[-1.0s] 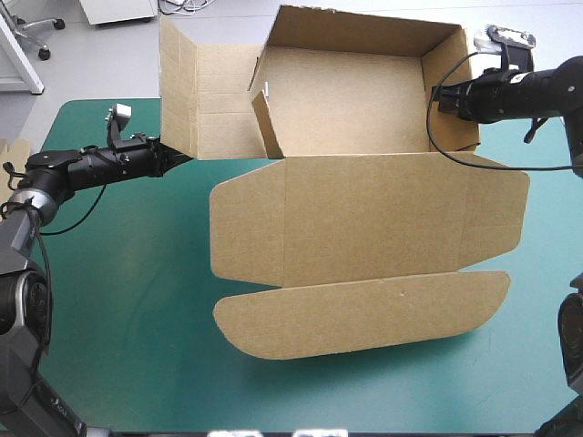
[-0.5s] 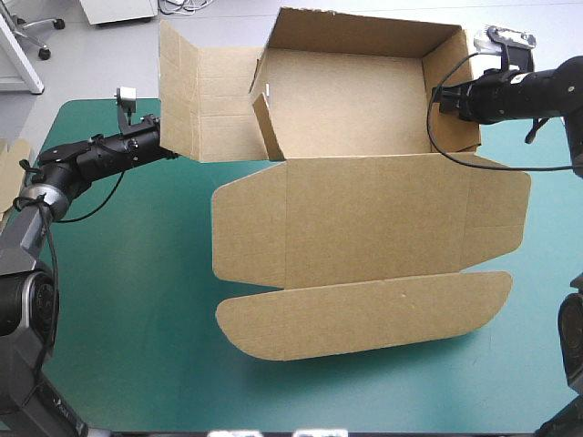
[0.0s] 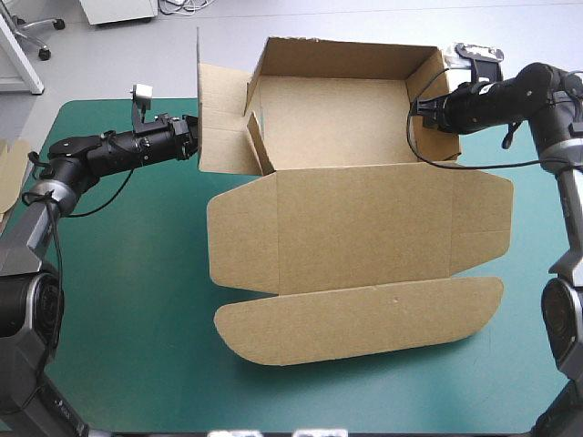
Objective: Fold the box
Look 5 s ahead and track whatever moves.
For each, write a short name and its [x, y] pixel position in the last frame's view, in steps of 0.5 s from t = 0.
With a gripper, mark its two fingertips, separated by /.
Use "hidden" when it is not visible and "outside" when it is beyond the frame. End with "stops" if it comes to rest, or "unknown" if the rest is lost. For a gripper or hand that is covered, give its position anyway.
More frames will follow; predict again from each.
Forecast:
brown cardboard box: [351, 200] [348, 203] [347, 204] [348, 217] [347, 217] [345, 223] [332, 237] [322, 244] [314, 251] [308, 258] [301, 261]
left gripper: [237, 127]/[238, 131] [240, 125]/[241, 128] [245, 120]/[246, 123] [251, 118]/[251, 123] [254, 117]/[254, 121] [268, 131]/[267, 136] [261, 144]/[259, 149] [254, 156]/[252, 161] [246, 169]/[244, 173] [237, 180]/[235, 184] [232, 181]/[230, 185]
right gripper: [419, 117]/[426, 119] [412, 121]/[419, 123] [407, 123]/[414, 125] [403, 127]/[410, 128] [403, 127]/[410, 128] [397, 133]/[404, 134] [384, 147]/[392, 148] [377, 155]/[385, 155] [371, 163]/[379, 163] [369, 175]/[376, 174] [366, 179]/[373, 179]

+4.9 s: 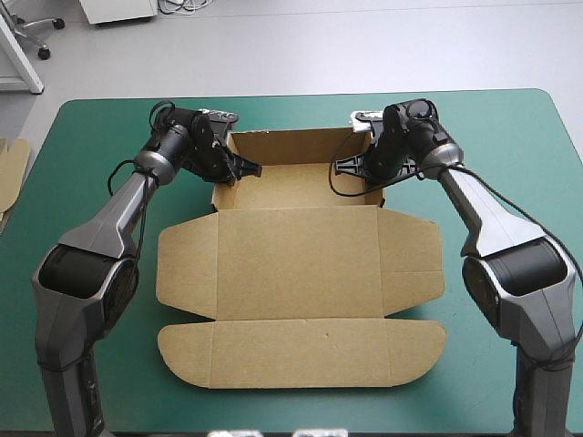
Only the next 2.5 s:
right gripper: [366, 178]/[373, 178] [366, 182]/[373, 182] [364, 179]/[372, 179] [363, 180]/[370, 180] [359, 183]/[378, 184] [361, 184]/[386, 183]

